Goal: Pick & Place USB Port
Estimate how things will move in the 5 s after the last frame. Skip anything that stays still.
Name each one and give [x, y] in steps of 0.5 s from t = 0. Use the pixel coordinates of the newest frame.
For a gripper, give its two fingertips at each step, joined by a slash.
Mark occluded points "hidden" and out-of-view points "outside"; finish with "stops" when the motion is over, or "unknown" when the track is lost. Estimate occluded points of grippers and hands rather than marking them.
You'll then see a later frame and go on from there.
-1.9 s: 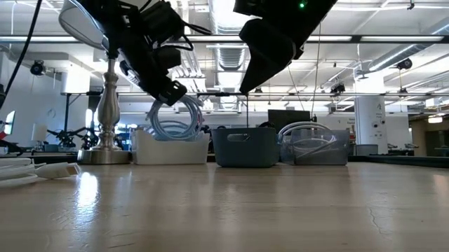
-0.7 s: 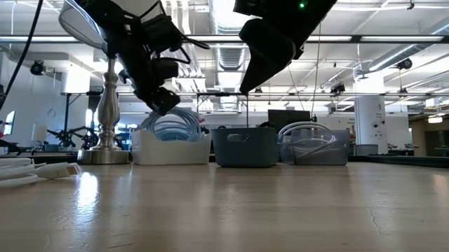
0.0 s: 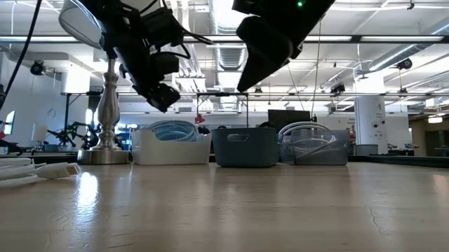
coiled white USB cable: [10, 172] [10, 172] [10, 172] [12, 173] [52, 166] [110, 148] [145, 137] [148, 130] [158, 117] [163, 122] [168, 128]
robot's left gripper: [158, 101]/[164, 107] [156, 107]/[153, 106] [66, 138]/[46, 134] [19, 176]/outside [75, 168]/[68, 168] [140, 107]/[141, 109] [140, 108]/[140, 110] [142, 105]/[142, 107] [153, 87]/[154, 89] [152, 90]/[153, 91] [151, 91]/[153, 93]
robot's right gripper: [240, 90]/[245, 87] [225, 86]/[233, 84] [224, 92]/[232, 91] [204, 90]/[211, 91] [188, 92]/[193, 93] [170, 99]/[174, 103] [174, 101]/[181, 105] [174, 101]/[182, 109] [170, 93]/[177, 105] [179, 106]/[181, 109] [181, 109]/[182, 110]

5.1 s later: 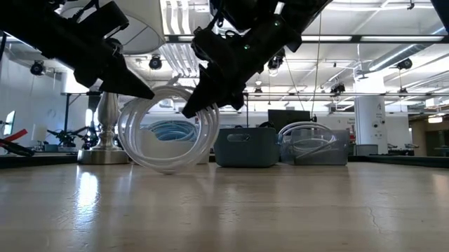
coiled white USB cable: [168, 130] [241, 122] [269, 63] [308, 94] [316, 130] [315, 129] [314, 129] [314, 129] [315, 134] [318, 140] [318, 139]
robot's left gripper: [151, 91]/[153, 94] [148, 87]/[152, 92] [147, 89]/[151, 93] [145, 92]/[149, 97] [143, 96]/[147, 101] [143, 97]/[147, 101] [144, 95]/[148, 99] [144, 40]/[148, 39] [132, 63]/[136, 62] [131, 65]/[136, 63] [123, 37]/[126, 33]
robot's right gripper: [184, 112]/[185, 113] [245, 103]/[246, 104] [276, 53]/[276, 53] [310, 85]/[311, 84] [320, 117]/[322, 115] [306, 111]/[312, 106] [300, 102]/[306, 96] [279, 61]/[285, 59] [313, 116]/[316, 114] [324, 124]/[325, 124] [307, 56]/[308, 56]

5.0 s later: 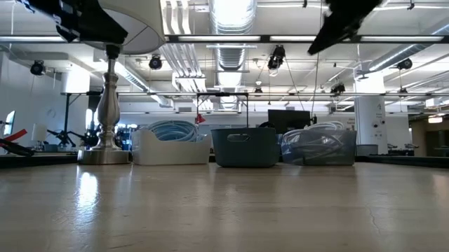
robot's left gripper: [123, 37]/[126, 33] [108, 47]/[108, 42] [107, 41]/[103, 35] [111, 64]/[109, 61] [112, 71]/[110, 70] stops
robot's right gripper: [307, 56]/[308, 56] [331, 5]/[330, 6] [353, 8]/[353, 9] [358, 28]/[357, 29] [359, 45]/[358, 45] [359, 62]/[358, 63] stops

